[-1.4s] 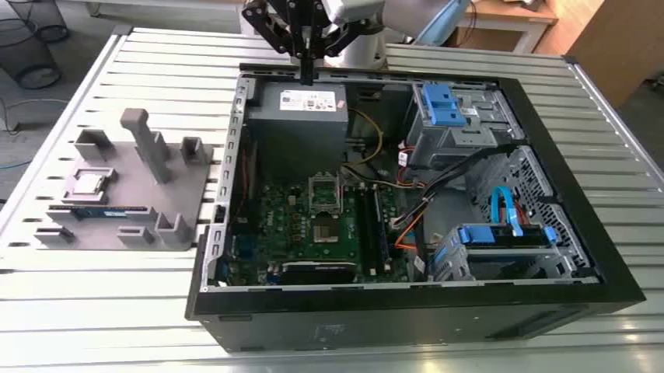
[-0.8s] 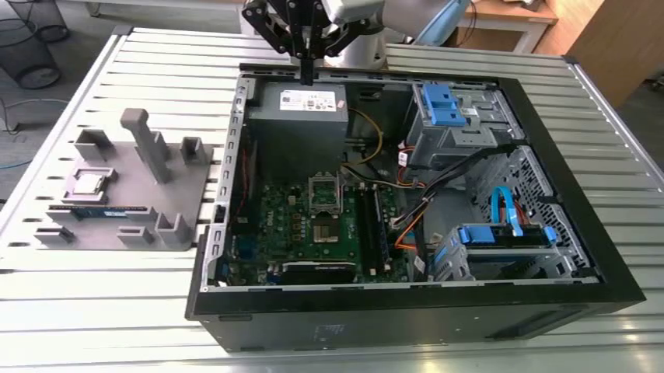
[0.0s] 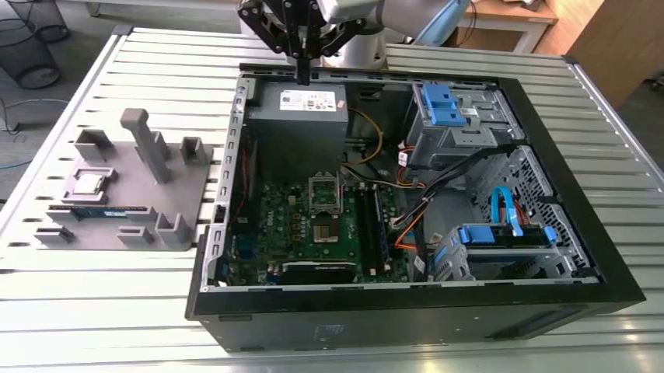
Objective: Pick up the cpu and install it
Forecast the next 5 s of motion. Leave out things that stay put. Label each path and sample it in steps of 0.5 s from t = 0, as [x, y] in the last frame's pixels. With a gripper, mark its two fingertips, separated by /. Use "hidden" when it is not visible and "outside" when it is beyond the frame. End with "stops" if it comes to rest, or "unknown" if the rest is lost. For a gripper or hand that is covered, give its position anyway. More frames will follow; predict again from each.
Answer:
gripper: [305, 85]/[305, 85] [305, 85]/[304, 85] [303, 85]/[303, 85] [302, 85]/[301, 85] [300, 85]/[299, 85] [299, 85]/[298, 85] [298, 85]/[297, 85] [296, 85]/[295, 85] stops

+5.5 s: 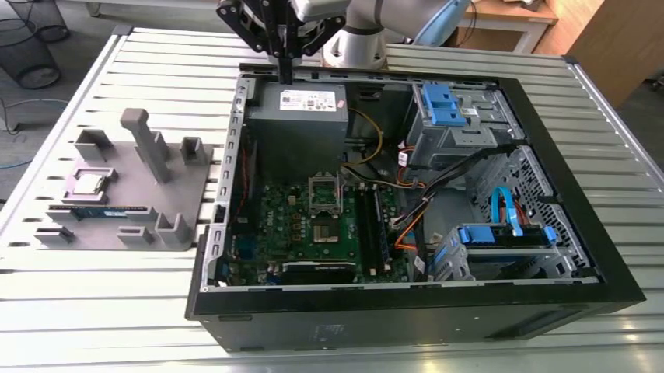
gripper: [289, 84]/[288, 84] [286, 84]/[285, 84] [283, 84]/[282, 84] [279, 84]/[279, 84] [276, 84]/[276, 84] [273, 84]/[273, 84] [270, 84]/[270, 84] [267, 84]/[266, 84] [262, 84]/[262, 84] [259, 84]/[258, 84] [255, 84]/[254, 84]

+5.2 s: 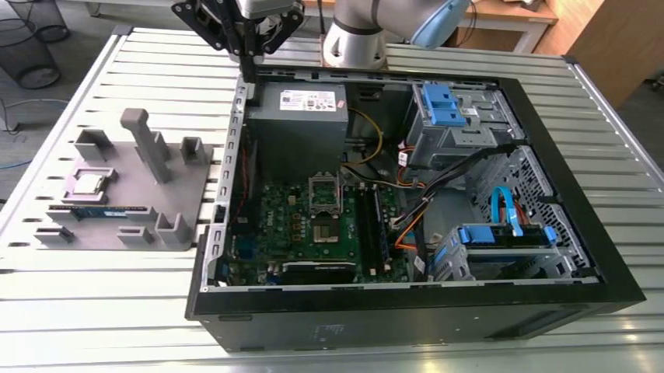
gripper: [253, 84]/[252, 84] [248, 84]/[248, 84] [244, 83]/[243, 83] [239, 83]/[238, 83] [233, 83]/[233, 83] [228, 83]/[227, 83] [222, 83]/[222, 83] [217, 83]/[217, 83] [213, 83]/[212, 83] [207, 83]/[207, 83] [202, 83]/[202, 83]

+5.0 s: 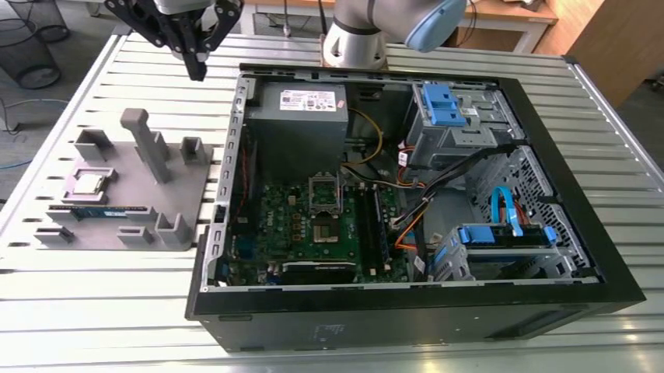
gripper: [202, 83]/[202, 83] [198, 82]/[197, 82] [193, 82]/[192, 82] [191, 82]/[190, 82] [190, 82]/[190, 82] [190, 82]/[190, 82] [190, 82]/[189, 82] [185, 83]/[184, 83] [178, 84]/[178, 84] [170, 86]/[170, 85] [162, 86]/[161, 86]

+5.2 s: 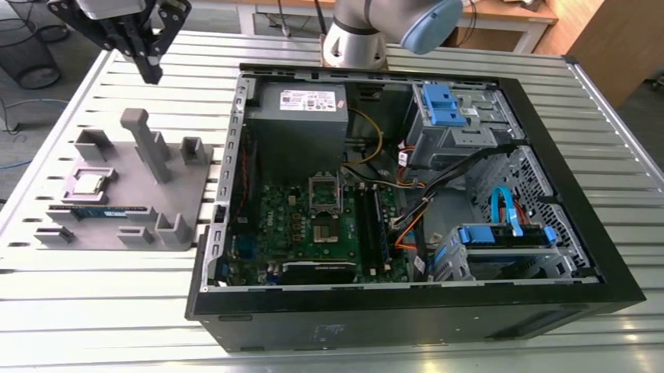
gripper: [158, 87]/[158, 87] [150, 87]/[150, 87] [143, 88]/[142, 88] [135, 88]/[135, 88] [129, 89]/[129, 89] [123, 89]/[122, 89] [117, 90]/[116, 90] [110, 90]/[109, 90] [104, 92]/[104, 92] [101, 95]/[101, 95] [101, 99]/[100, 99]

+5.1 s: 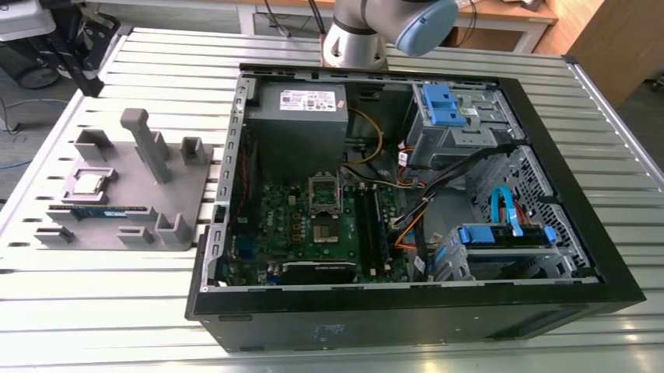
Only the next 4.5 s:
gripper: [100, 100]/[100, 100] [99, 104]/[99, 104] [98, 106]/[98, 105] [98, 106]/[97, 106] [97, 110]/[97, 110] [97, 114]/[96, 114] [96, 117]/[95, 117] [92, 120]/[92, 120] [90, 122]/[89, 122] [89, 126]/[88, 126]

